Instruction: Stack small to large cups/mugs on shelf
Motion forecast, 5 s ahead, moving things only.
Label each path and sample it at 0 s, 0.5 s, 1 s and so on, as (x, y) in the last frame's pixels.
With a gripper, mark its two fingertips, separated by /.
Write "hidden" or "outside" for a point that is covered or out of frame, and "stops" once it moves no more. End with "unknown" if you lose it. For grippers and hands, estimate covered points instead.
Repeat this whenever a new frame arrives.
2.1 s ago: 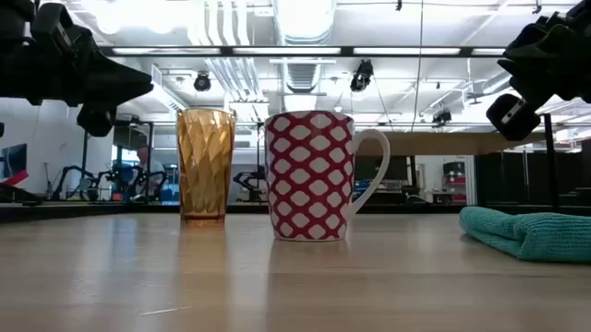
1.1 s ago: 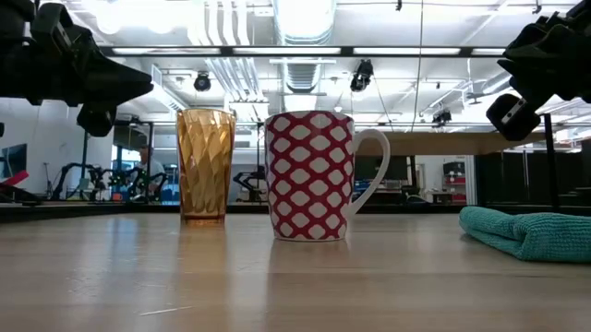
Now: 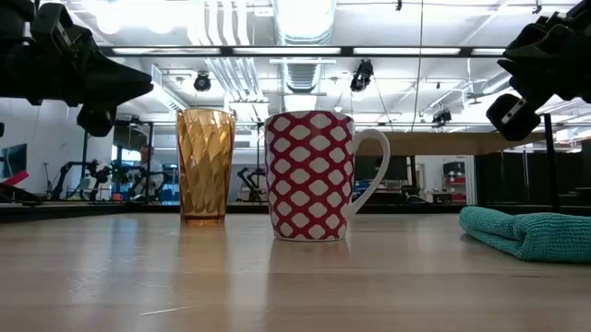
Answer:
robot's left gripper: (149, 91)/(147, 85) (149, 91)/(147, 85) (149, 91)/(147, 85) (150, 90)/(147, 87) (151, 86)/(150, 83) (150, 4)/outside outside outside outside outside outside
robot's right gripper: (504, 59)/(502, 62) (504, 59)/(502, 62) (504, 59)/(502, 62) (503, 59)/(501, 62) (486, 55)/(484, 58) outside outside outside outside outside outside

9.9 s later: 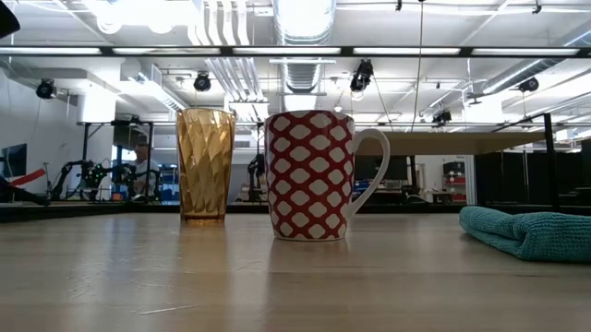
small clear glass mug: hidden hidden (210, 76) (275, 72) (315, 73) (322, 75) (319, 75) (321, 74) (324, 72) (322, 72) (326, 76)
robot's left gripper: outside outside (211, 37)/(211, 37) (273, 39)/(273, 39) (313, 57)/(313, 57) (313, 57)/(313, 57) (312, 57)/(312, 57) (313, 56)/(313, 56) (317, 53)/(317, 53) stops
robot's right gripper: outside outside outside (394, 5)/(395, 8) (381, 17)/(383, 20) (355, 49)/(357, 51) (363, 36)/(366, 39) (346, 31)/(351, 34) (338, 51)/(341, 53) stops

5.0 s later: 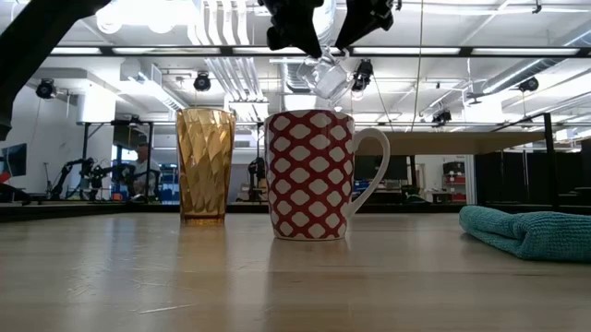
small clear glass mug: (326, 76) (343, 81) (331, 87) (335, 97) (337, 108) (336, 114) (337, 108) (341, 114) stops
robot's left gripper: (318, 51)/(318, 51) (320, 49)/(322, 45) (308, 42)/(313, 38) (291, 2)/outside outside stops
robot's right gripper: (339, 49)/(339, 49) (352, 55)/(352, 55) (344, 62)/(344, 62) (351, 76)/(351, 76) (355, 97)/(355, 97) (353, 110)/(354, 110) (351, 92)/(352, 92) (361, 103)/(362, 103) (359, 103)/(360, 104) (358, 99)/(362, 101) (370, 33)/(374, 36)

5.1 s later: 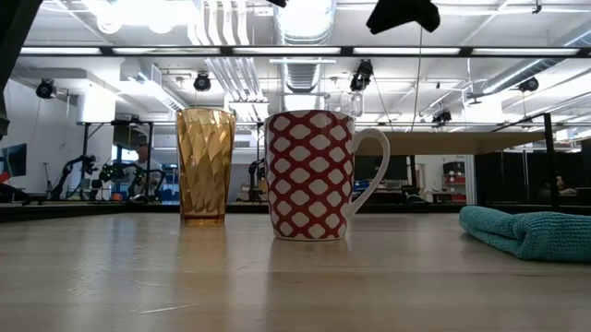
red and white patterned mug: (319, 175) (319, 175) (319, 175) (316, 175) (313, 175) (310, 174) (318, 167) (328, 149) (341, 92) (384, 47) (404, 56)
robot's left gripper: (284, 0)/outside (280, 5)/(283, 0) (280, 5)/(283, 0) (280, 5)/(283, 0) (276, 6)/(279, 1) (275, 3)/outside stops
robot's right gripper: (368, 27)/(371, 31) (406, 54)/(406, 61) (405, 96)/(405, 106) (400, 93)/(398, 112) (365, 127)/(366, 144) (351, 139)/(352, 150) (350, 148)/(351, 154) (355, 105)/(356, 111) (361, 56)/(362, 61) (415, 18)/(416, 22) (424, 32)/(427, 35)

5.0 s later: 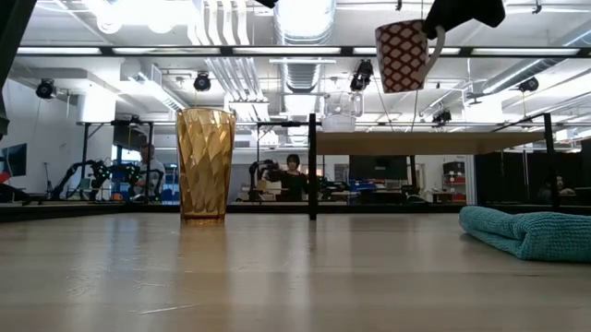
red and white patterned mug: (405, 56) (400, 65) (394, 74) (390, 83) (386, 90) (387, 103) (393, 108) (399, 110) stops
robot's right gripper: (424, 33)/(426, 36) (419, 40)/(422, 43) (407, 45)/(410, 48) (402, 62)/(406, 64) (399, 68)/(402, 71) (394, 81)/(398, 84) (402, 90)/(405, 93) (407, 90)/(411, 92) (406, 88)/(412, 92) (411, 87)/(417, 91) (413, 88)/(422, 94)

